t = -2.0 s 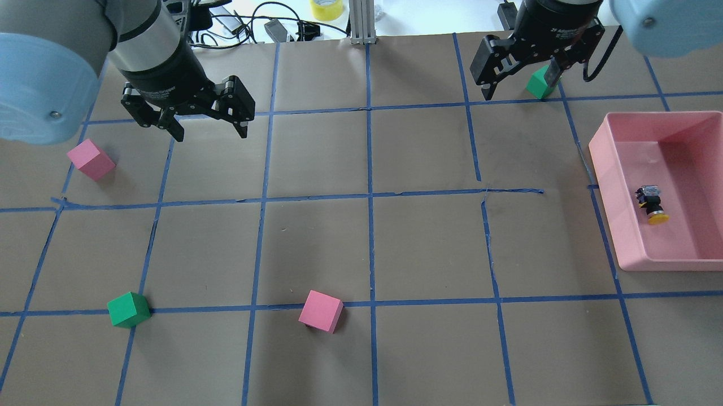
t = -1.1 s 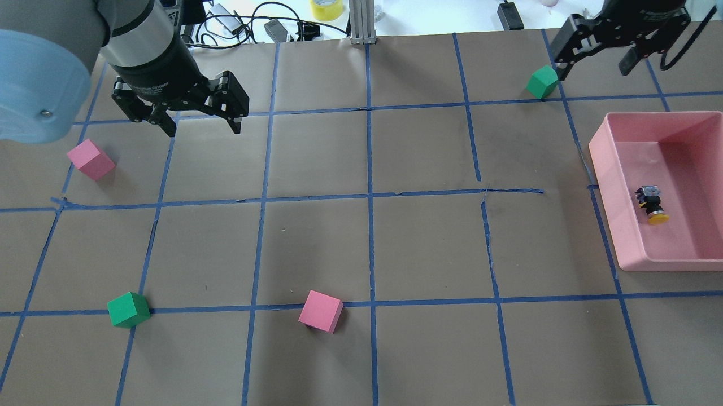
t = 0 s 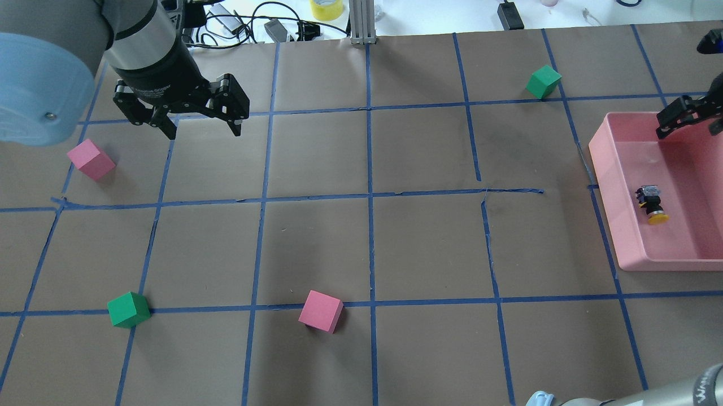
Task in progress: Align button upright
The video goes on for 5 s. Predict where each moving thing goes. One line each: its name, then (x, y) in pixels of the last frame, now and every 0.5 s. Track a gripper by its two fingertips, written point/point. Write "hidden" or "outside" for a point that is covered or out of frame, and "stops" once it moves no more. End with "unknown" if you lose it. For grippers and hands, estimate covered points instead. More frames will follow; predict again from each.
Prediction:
robot's right gripper: (662, 135)/(711, 132) (657, 158)/(700, 156) (653, 162)/(695, 160) (650, 164)/(691, 163) (643, 173)/(683, 171) (636, 181)/(676, 179) (633, 184)/(673, 183) (630, 188)/(669, 188) (628, 190)/(667, 189) (628, 192)/(660, 191) (629, 193)/(658, 192)

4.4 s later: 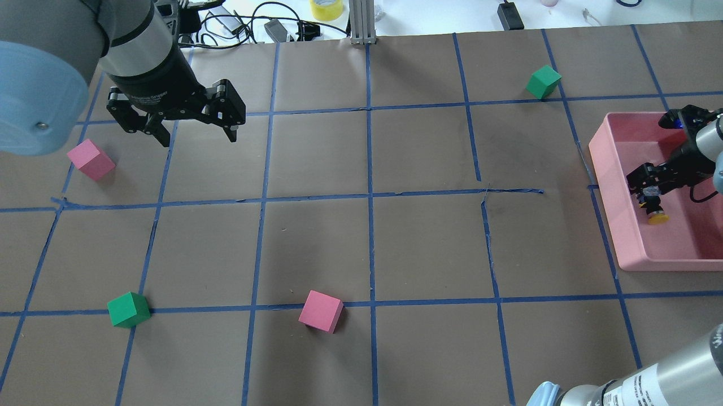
black push button with yellow cap: (652, 204) (651, 205) (651, 205) (656, 203) (674, 186) (684, 165) (618, 130) (503, 142) (394, 167) (368, 185) (364, 201)
robot's right gripper: (628, 191)/(662, 191) (628, 192)/(658, 192) (635, 193)/(652, 193) (641, 191)/(657, 190) (658, 180)/(676, 179) (669, 141)/(689, 140) (585, 113)/(606, 111) (450, 129)/(470, 130) (376, 155)/(394, 158) (356, 178)/(373, 180) (356, 189)/(373, 191)

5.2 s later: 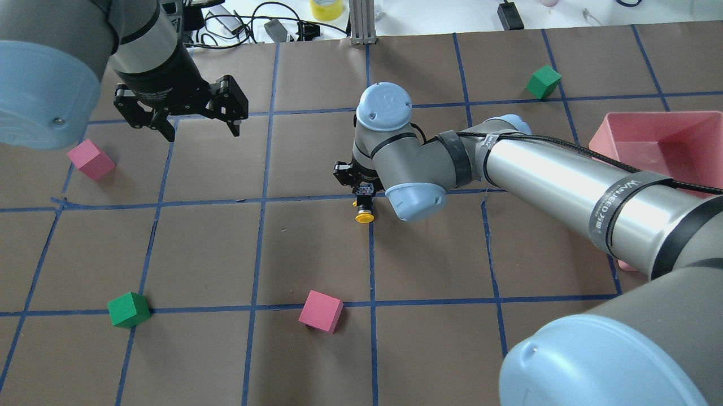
robot's left gripper: (175, 137)/(235, 132) (175, 137)/(235, 132) (176, 143)/(236, 136) (179, 145)/(238, 138) (197, 160)/(253, 152) (243, 170)/(295, 161) (283, 194)/(330, 186) (316, 210)/(359, 203) (335, 216)/(374, 212) (342, 220)/(376, 216) (351, 219)/(374, 217)
robot's right gripper: (356, 190)/(372, 192) (356, 192)/(373, 195) (348, 187)/(380, 192) (354, 164)/(398, 167) (425, 117)/(477, 119) (505, 81)/(565, 78) (511, 84)/(573, 80) (509, 86)/(570, 82) (508, 92)/(569, 89) stops

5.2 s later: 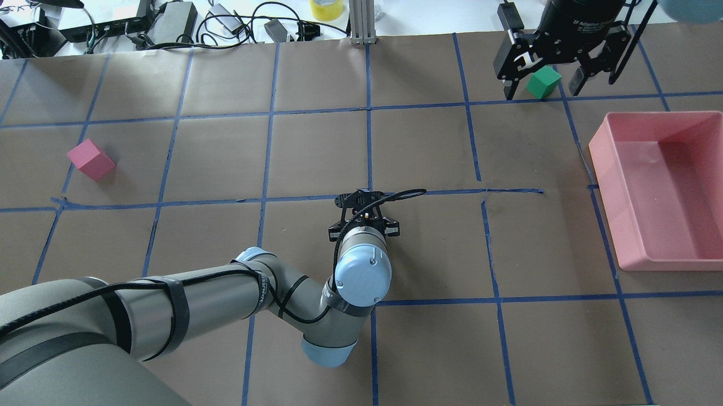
robot's left gripper: (353, 219)/(373, 217) (356, 206)/(374, 205) (350, 187)/(368, 184) (358, 189)/(374, 179) (370, 195)/(381, 180) (371, 195)/(380, 179) (374, 195)/(382, 179) (375, 199)/(383, 183) (372, 199)/(382, 178) (352, 188)/(374, 152) (323, 169)/(358, 132)

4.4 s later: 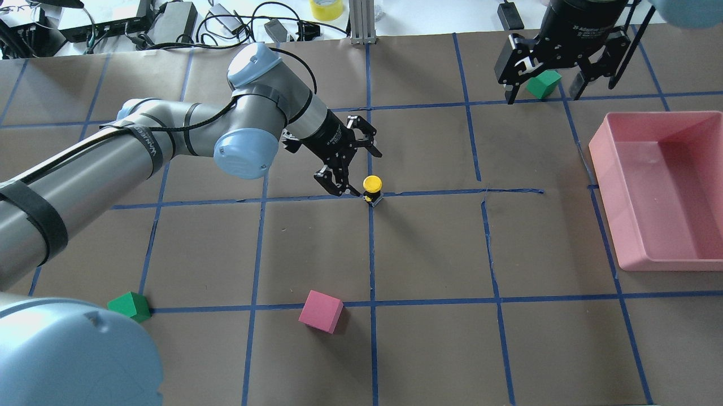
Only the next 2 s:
robot's left gripper: (359, 194)/(378, 158) (337, 172)/(366, 134) (267, 165)/(320, 145) (202, 142)/(263, 140) (182, 129)/(245, 127)

